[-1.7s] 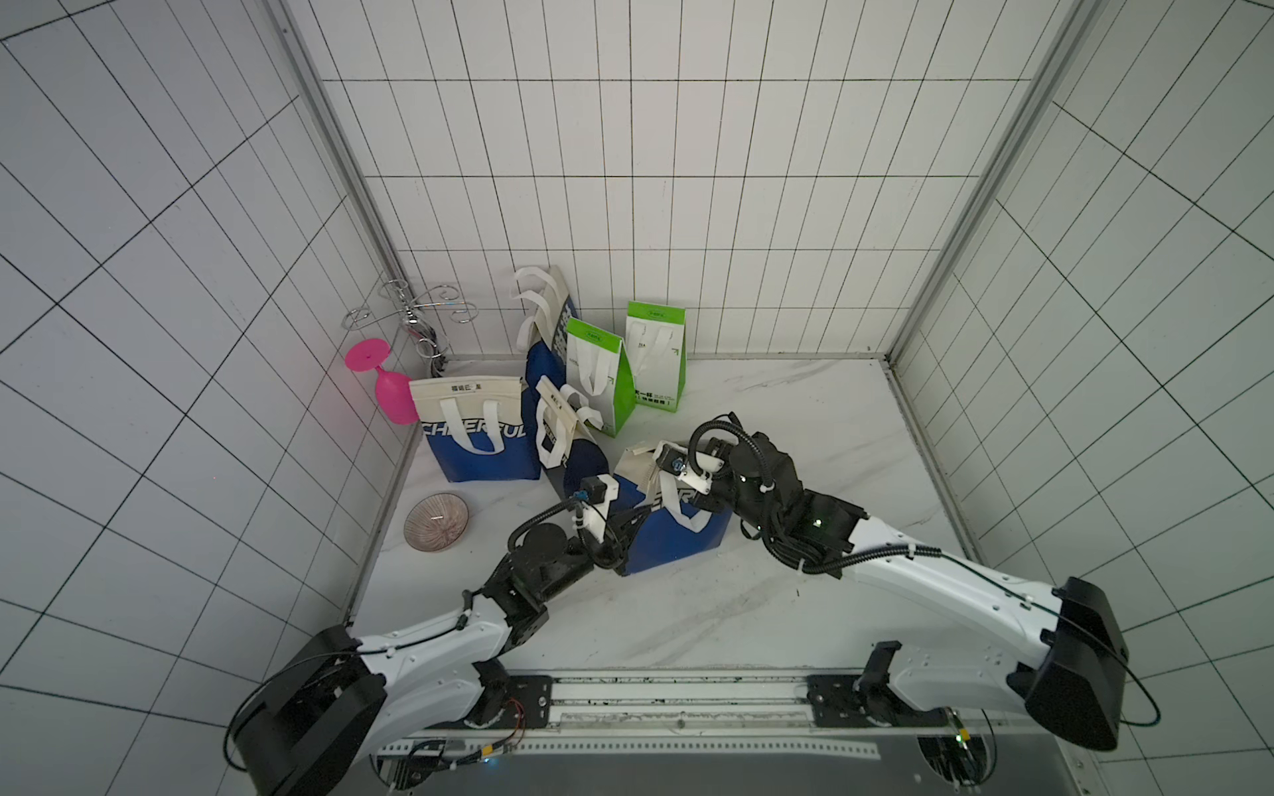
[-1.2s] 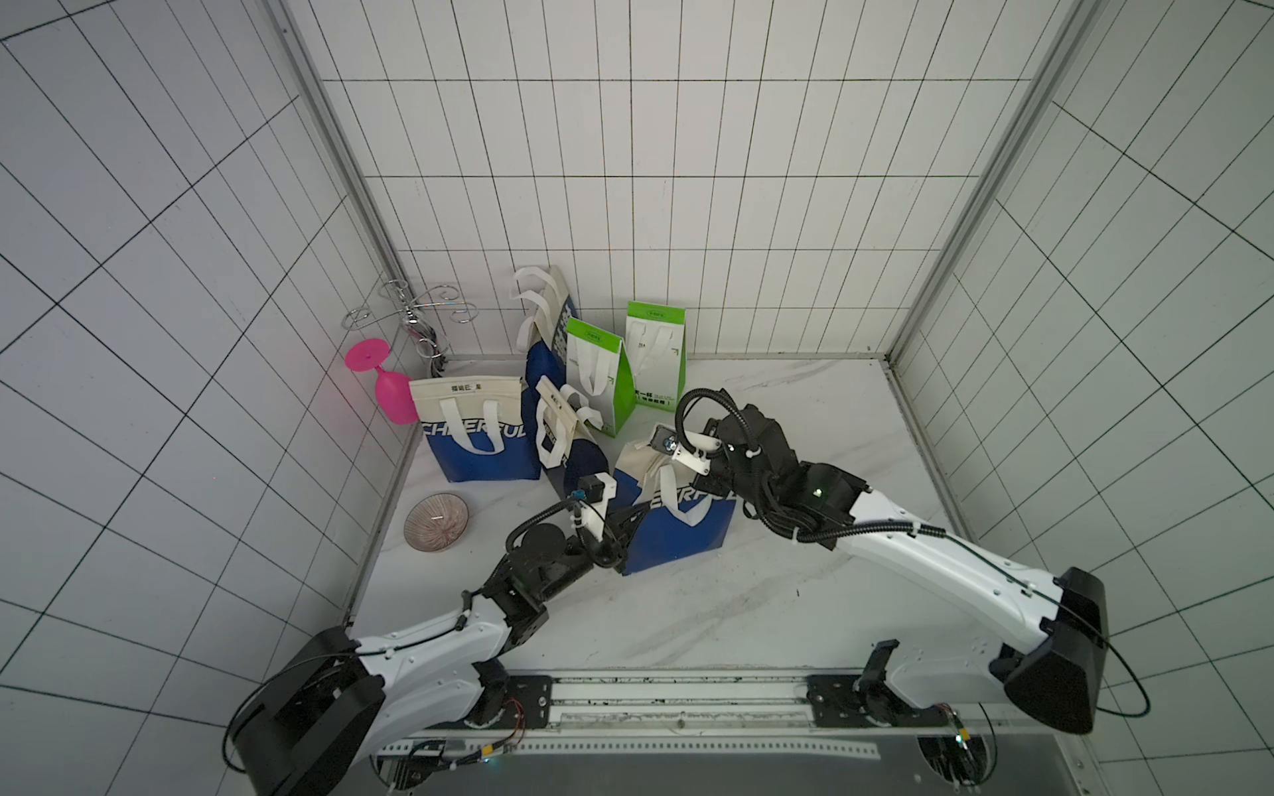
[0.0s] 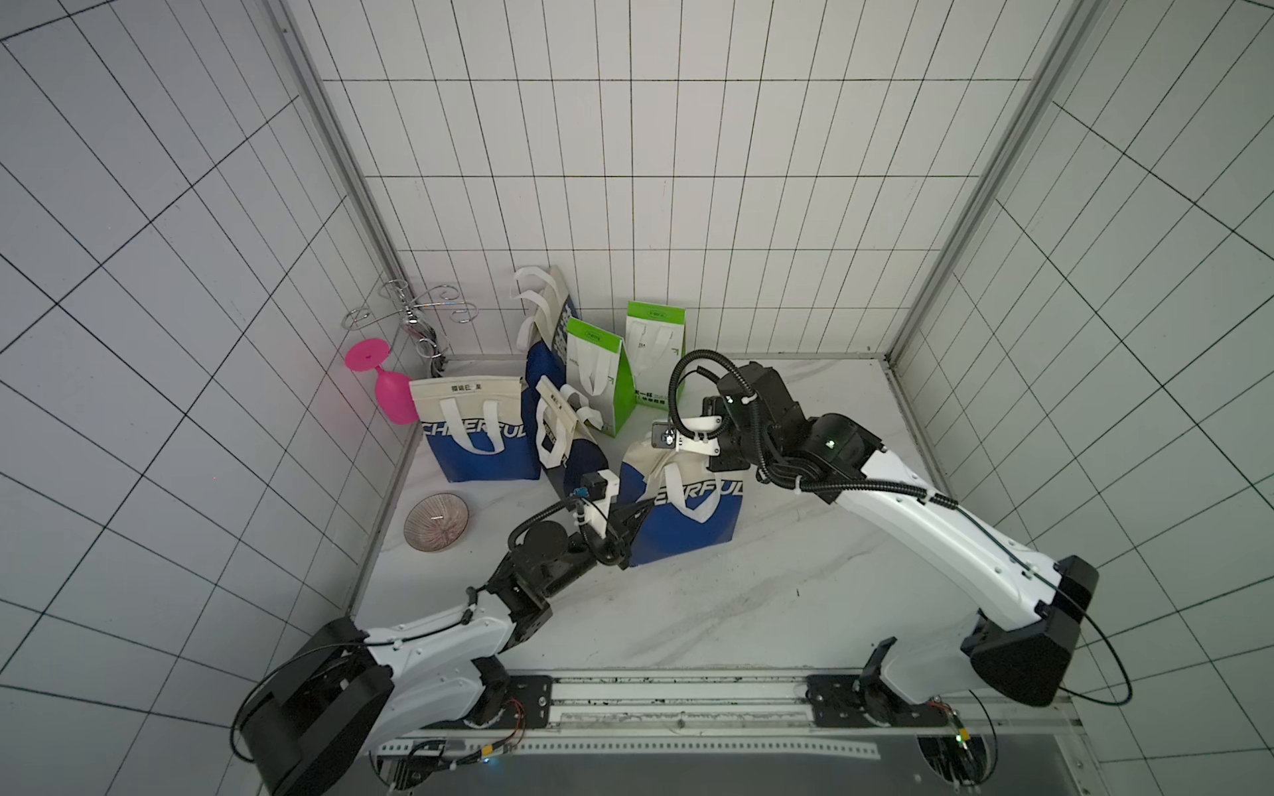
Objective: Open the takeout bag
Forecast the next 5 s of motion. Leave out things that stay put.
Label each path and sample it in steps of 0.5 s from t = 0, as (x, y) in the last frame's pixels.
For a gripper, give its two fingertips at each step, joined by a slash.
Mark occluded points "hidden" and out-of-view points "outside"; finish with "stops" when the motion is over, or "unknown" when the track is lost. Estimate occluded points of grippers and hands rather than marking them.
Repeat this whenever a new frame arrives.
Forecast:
blue and cream takeout bag: (681, 499) (684, 490) (687, 481) (685, 479) (679, 482) (678, 485) (677, 486) (732, 433) (804, 398) (844, 365) (859, 354)
robot's left gripper: (652, 503)/(652, 503) (653, 500)/(654, 501) (657, 498)/(657, 498) (656, 507)/(657, 507) (654, 509)/(654, 509) (650, 509)/(652, 511) (644, 506)/(657, 516) (627, 501)/(654, 519) stops
robot's right gripper: (698, 420)/(698, 420) (696, 413)/(696, 413) (704, 404)/(704, 403) (705, 399)/(705, 399) (725, 392)/(749, 361) (718, 468)/(747, 440) (711, 458)/(716, 453) (772, 419)/(772, 419) (847, 391)/(847, 391) (875, 353)/(876, 353) (911, 337)/(911, 337)

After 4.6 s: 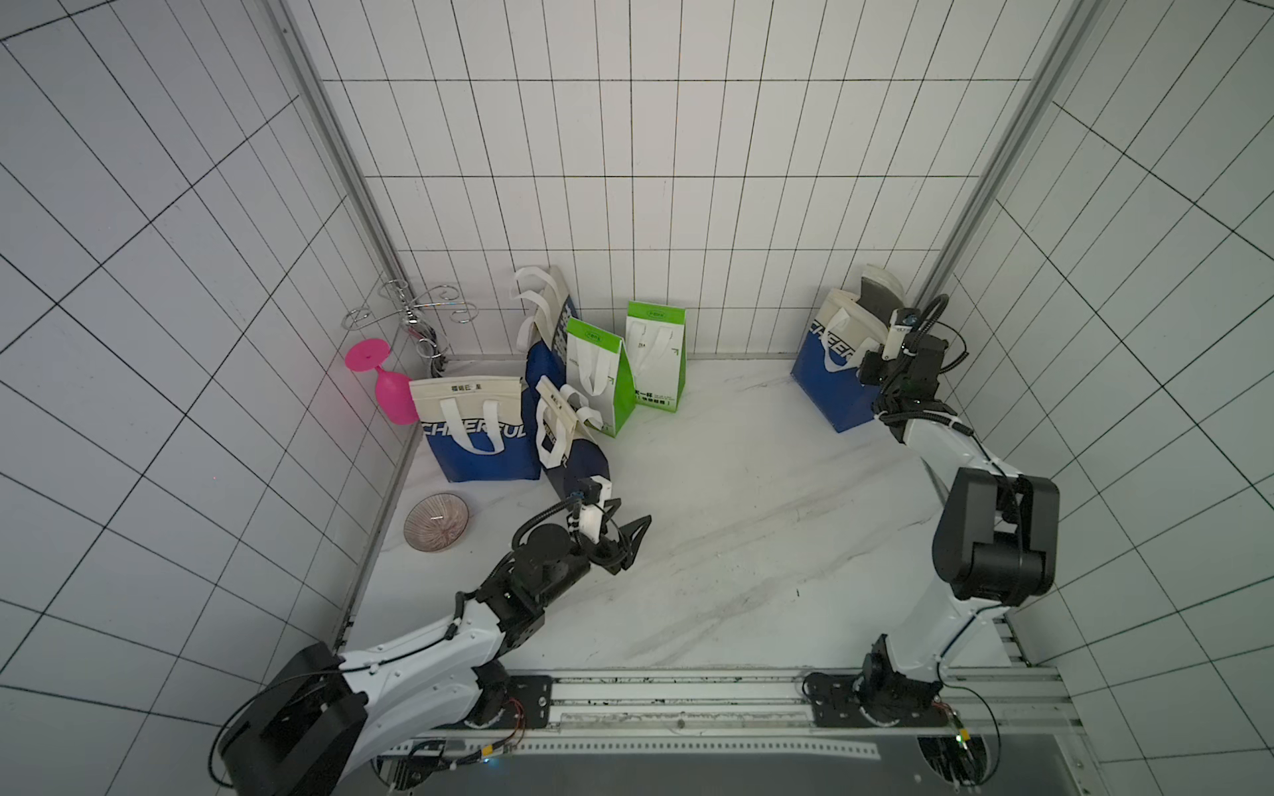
blue and cream takeout bag: (850, 358) (861, 353) (873, 347) stops
small navy and cream takeout bag: (569, 446) (569, 446) (569, 446) (569, 446) (569, 446) (569, 446) (602, 470) (634, 495) (667, 519) (674, 517) (678, 517)
robot's left gripper: (620, 502)/(649, 518) (622, 505)/(650, 522) (601, 495)/(632, 508) (534, 494)/(566, 492) (526, 497)/(559, 493) (529, 497)/(561, 493) (548, 496)/(581, 499) (585, 501)/(618, 516) (614, 512)/(643, 536) (627, 516)/(654, 542) (649, 516)/(661, 529)
robot's right gripper: (886, 348)/(886, 348) (902, 336)/(917, 339) (815, 310)/(845, 315) (632, 418)/(654, 406) (591, 467)/(609, 451) (579, 441)/(583, 436) (605, 456)/(605, 456) (678, 506)/(679, 506) (695, 502)/(707, 486) (698, 489)/(713, 475) (725, 484)/(740, 469)

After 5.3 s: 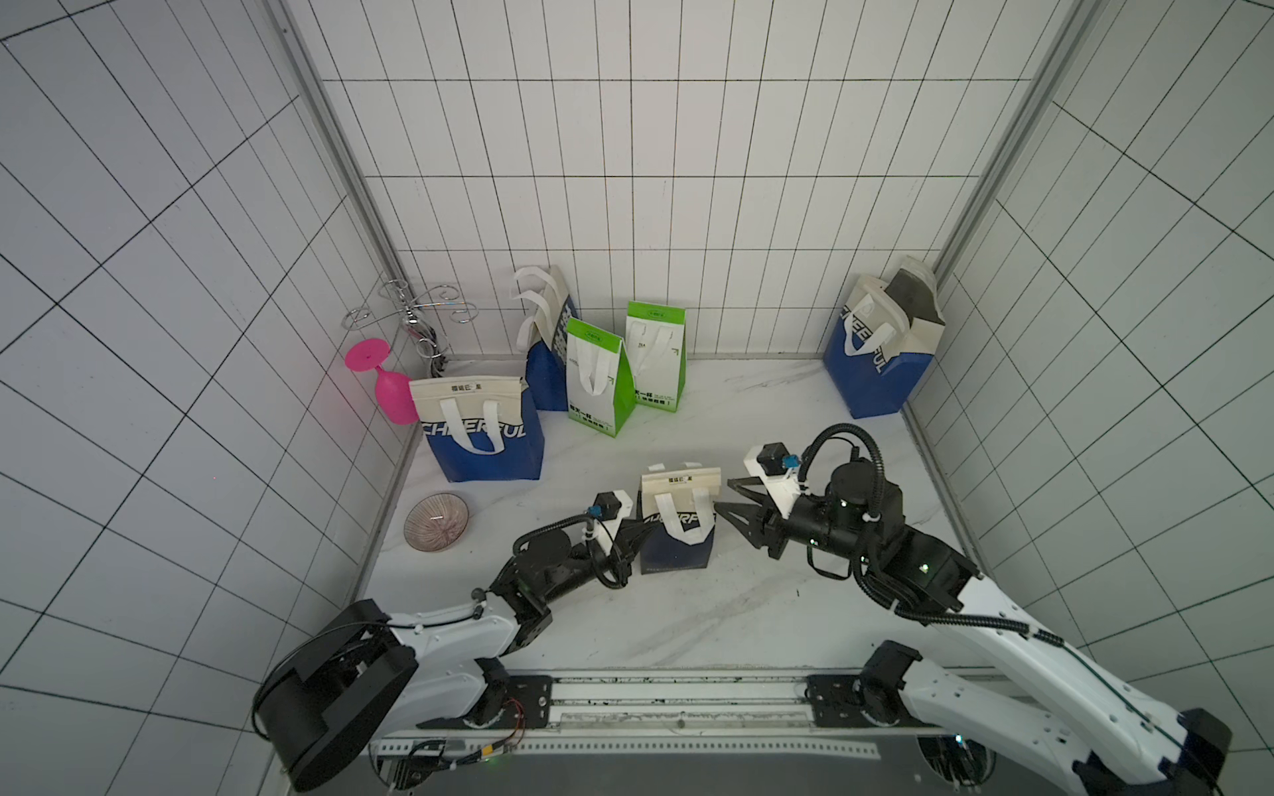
robot's right gripper: (715, 505)/(728, 485) (672, 526)/(682, 498) (655, 517)/(663, 489) (675, 522)/(686, 494) (648, 522)/(656, 495) (656, 509)/(665, 481) (642, 493)/(650, 470) (641, 481)/(648, 461) (642, 470)/(646, 459) (647, 464)/(647, 463) (658, 458)/(658, 458)

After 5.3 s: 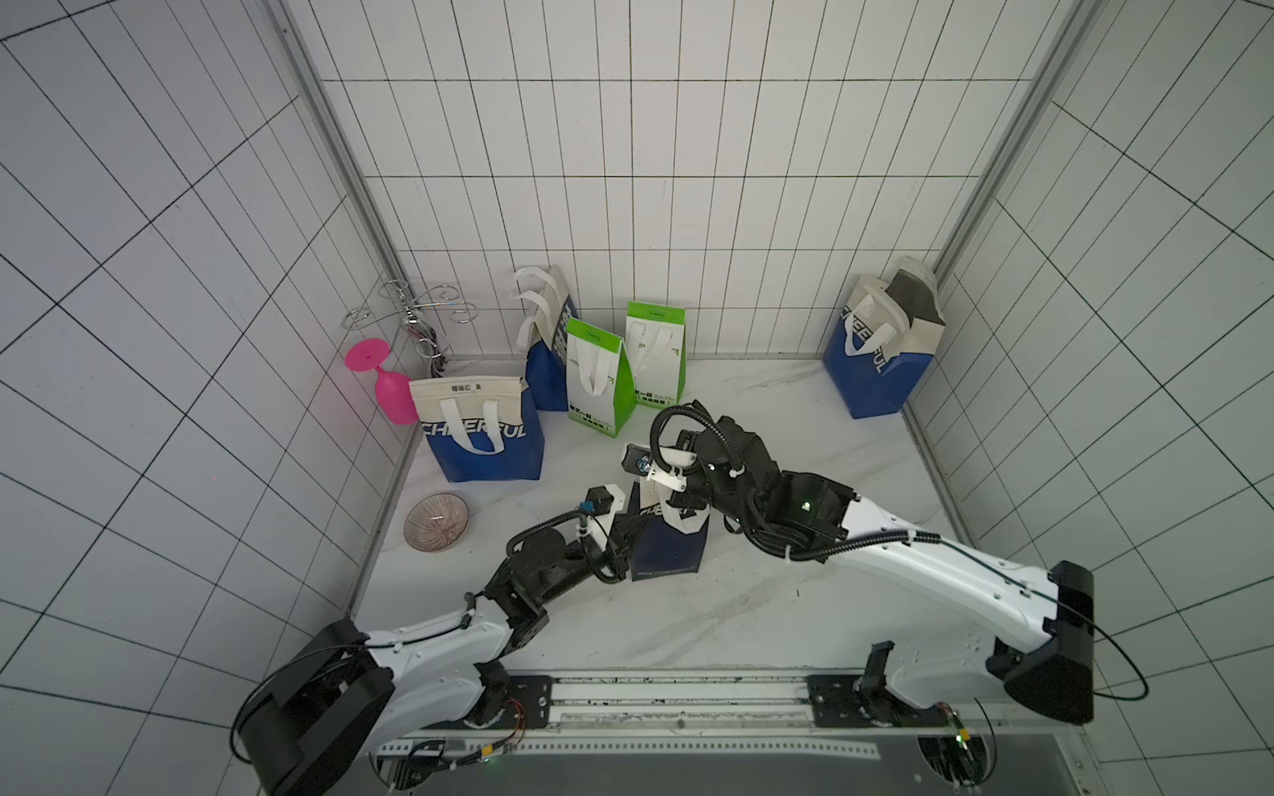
robot's right gripper: (660, 445)/(660, 445) (672, 412)/(672, 412) (672, 483)/(677, 462) (657, 491)/(662, 468) (655, 489)/(660, 467) (649, 478)/(655, 458) (647, 467)/(651, 455) (650, 460)/(651, 458) (652, 457)/(653, 457) (657, 451)/(657, 451) (669, 435)/(669, 435)

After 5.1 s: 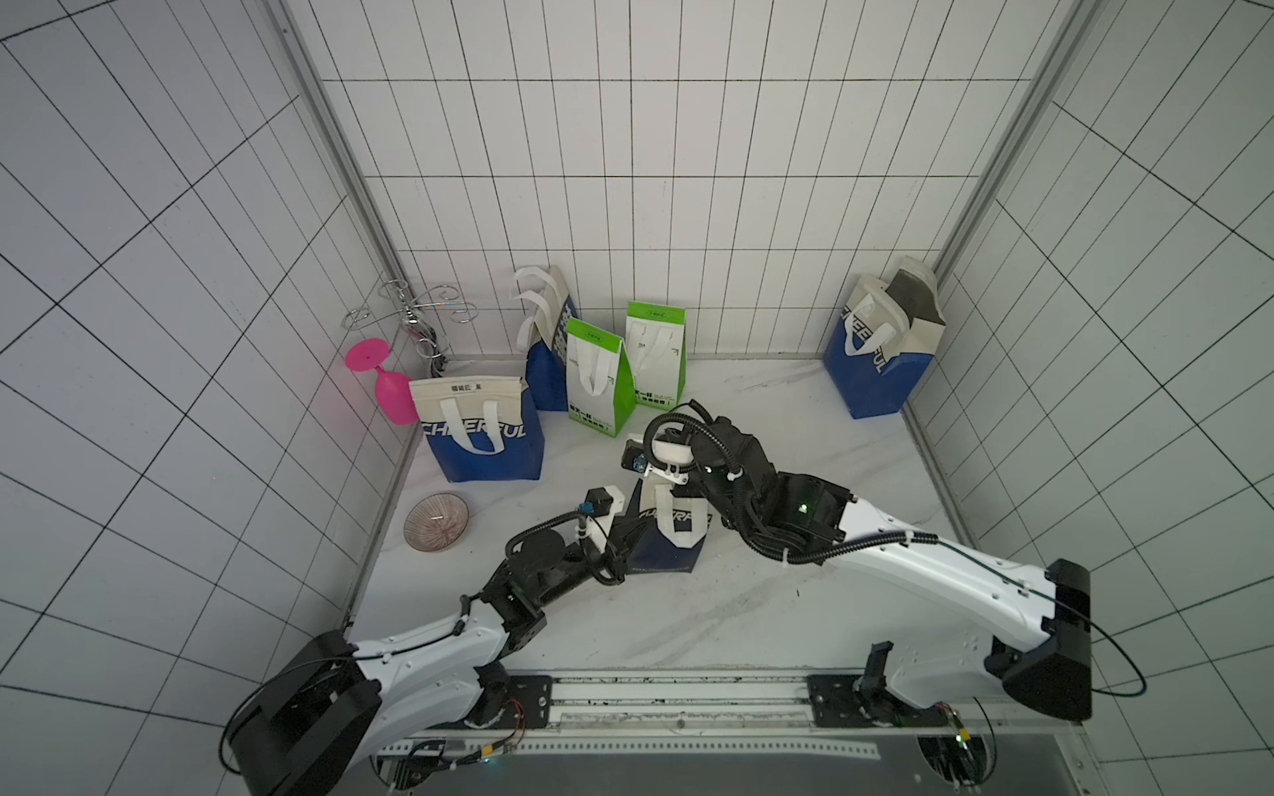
small navy and cream takeout bag: (669, 513) (669, 512) (670, 508) (673, 505) (675, 511) (675, 511) (675, 508) (675, 491) (743, 414) (799, 368) (790, 326)
robot's left gripper: (651, 517)/(652, 517) (652, 518)/(653, 519) (653, 519)/(653, 519) (653, 519)/(653, 519) (653, 519)/(653, 520) (653, 520)/(654, 520) (652, 519)/(654, 521) (628, 500)/(650, 518) (613, 496)/(638, 512) stops
robot's right gripper: (673, 430)/(673, 430) (677, 435)/(677, 435) (692, 442)/(701, 418) (707, 409)/(722, 390) (704, 410)/(727, 386) (726, 502)/(750, 477) (695, 491)/(707, 478) (707, 471)/(707, 471) (774, 387)/(774, 387) (804, 324)/(804, 324) (807, 297)/(807, 297)

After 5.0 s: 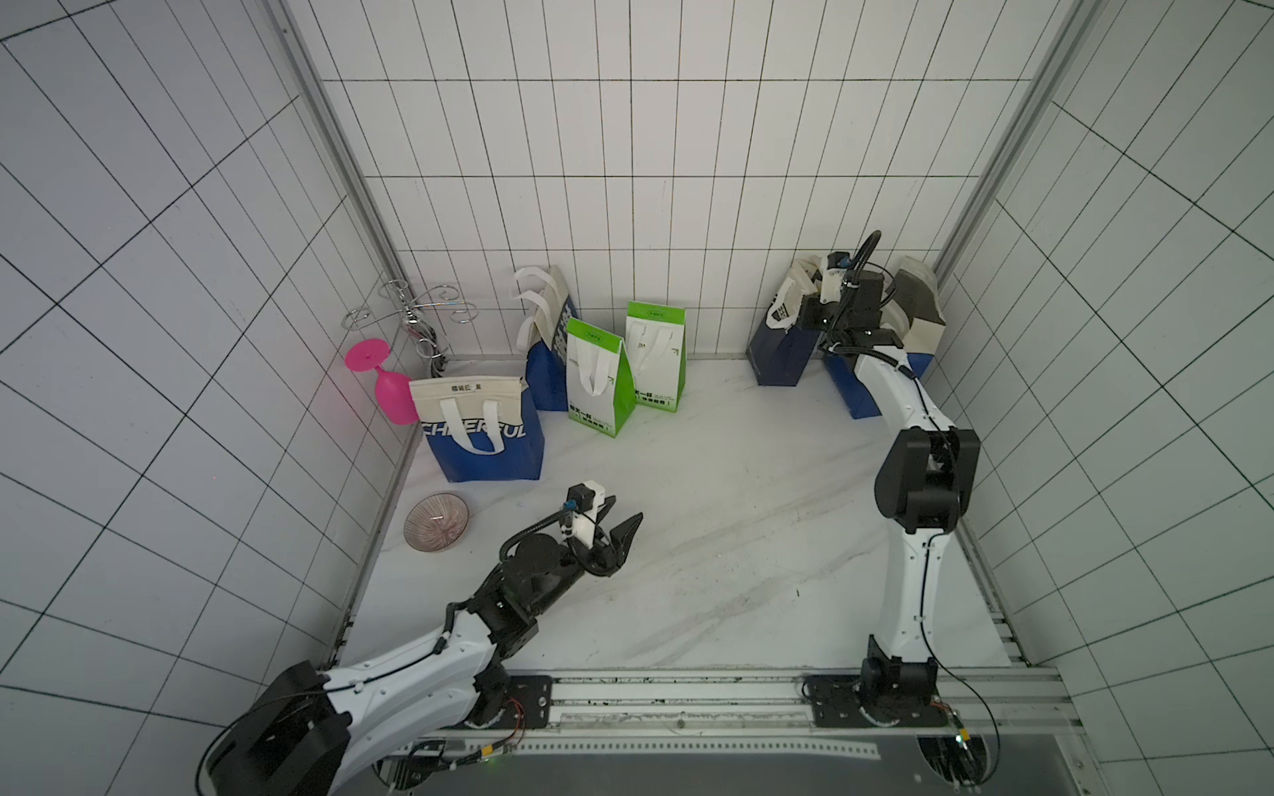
small navy and cream takeout bag: (790, 326) (800, 324) (818, 320) stops
green and white takeout bag: (655, 356) (655, 356) (655, 356) (655, 356) (655, 356) (655, 357) (659, 362) (687, 393) (698, 445) (685, 495) (679, 517)
robot's right gripper: (807, 297)/(807, 297) (825, 296)/(825, 296) (837, 293)/(840, 293) (809, 294)/(830, 295) (697, 355)/(711, 352) (672, 366)/(686, 365) (670, 348)/(670, 348) (694, 370)/(694, 370) (708, 443)/(708, 443) (693, 496)/(693, 496) (699, 515)/(699, 515)

